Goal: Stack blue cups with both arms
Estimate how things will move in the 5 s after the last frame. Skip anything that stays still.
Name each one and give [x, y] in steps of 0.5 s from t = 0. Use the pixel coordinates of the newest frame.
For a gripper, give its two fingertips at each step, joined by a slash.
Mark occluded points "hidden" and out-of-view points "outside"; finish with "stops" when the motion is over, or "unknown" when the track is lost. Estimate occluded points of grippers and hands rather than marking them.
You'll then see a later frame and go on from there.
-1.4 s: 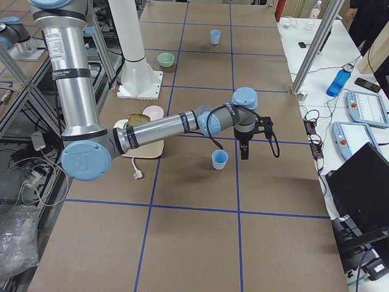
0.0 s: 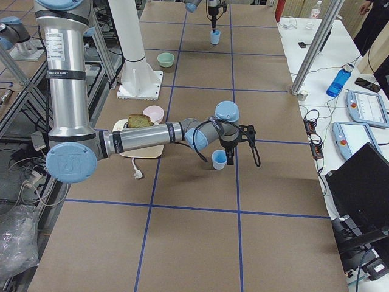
light blue cup: [219, 159] [219, 159] [219, 159] [219, 159] [219, 159] [219, 159] [219, 159] [219, 159] [220, 158] [223, 155] [232, 143]
light blue cup: [215, 37] [215, 37] [215, 36] [216, 35] [216, 34] [218, 31] [219, 30] [220, 30] [221, 30] [223, 31] hidden
right gripper: [230, 165]/[230, 161] [230, 164]/[230, 161] [230, 166]/[230, 163] [230, 168]/[230, 165] [230, 170]/[230, 167] [227, 171]/[227, 168] [224, 172]/[224, 167] [221, 172]/[221, 165] [221, 170]/[221, 162] [224, 164]/[224, 159] [233, 151]/[233, 146]
left gripper: [214, 32]/[214, 30] [213, 33]/[213, 31] [214, 32]/[214, 30] [215, 31]/[215, 29] [216, 30]/[216, 28] [219, 27]/[219, 25] [220, 26]/[220, 25] [220, 26]/[220, 24] [221, 26]/[221, 24] [223, 27]/[223, 25] [220, 41]/[220, 39]

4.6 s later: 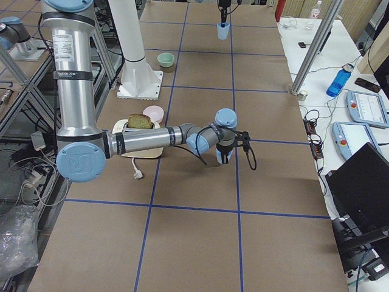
light blue cup: [224, 154] [234, 139] [245, 123] [252, 109] [247, 99] [241, 89] [235, 79] [221, 75] [215, 73] [212, 72] [209, 70]
light blue cup: [223, 31] hidden hidden hidden hidden hidden [211, 84] stops
right gripper: [225, 163]/[225, 158] [235, 146]/[235, 142] [246, 129]/[246, 125] [253, 114]/[253, 110] [246, 103]/[247, 100] [240, 93]/[241, 89] [233, 84]/[234, 80] [218, 79]/[220, 76] [212, 77]/[214, 74] [209, 76]/[210, 73] [206, 74]/[207, 71]
left gripper: [223, 27]/[223, 26] [219, 46]/[219, 44] [215, 64]/[215, 62] [214, 75]/[214, 73] [221, 56]/[221, 54] [229, 37]/[229, 34] [235, 19]/[235, 16] [236, 12]/[236, 10] [235, 10]/[235, 8] stops

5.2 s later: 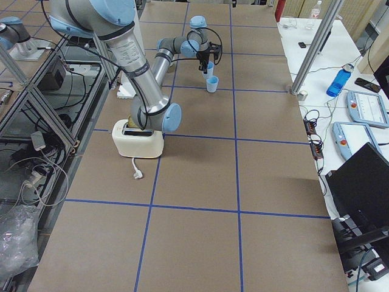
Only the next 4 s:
light blue cup: [208, 70] [213, 71] [217, 71] [215, 72] [214, 73] [213, 76] [212, 81] stops
right gripper: [205, 74]/[206, 71] [210, 74]/[212, 72] [214, 75]/[215, 73] [212, 76]/[214, 73] [211, 76]/[213, 73] [216, 80]/[217, 77] [227, 87]/[228, 85] [251, 122]/[253, 120] [261, 156]/[263, 153]

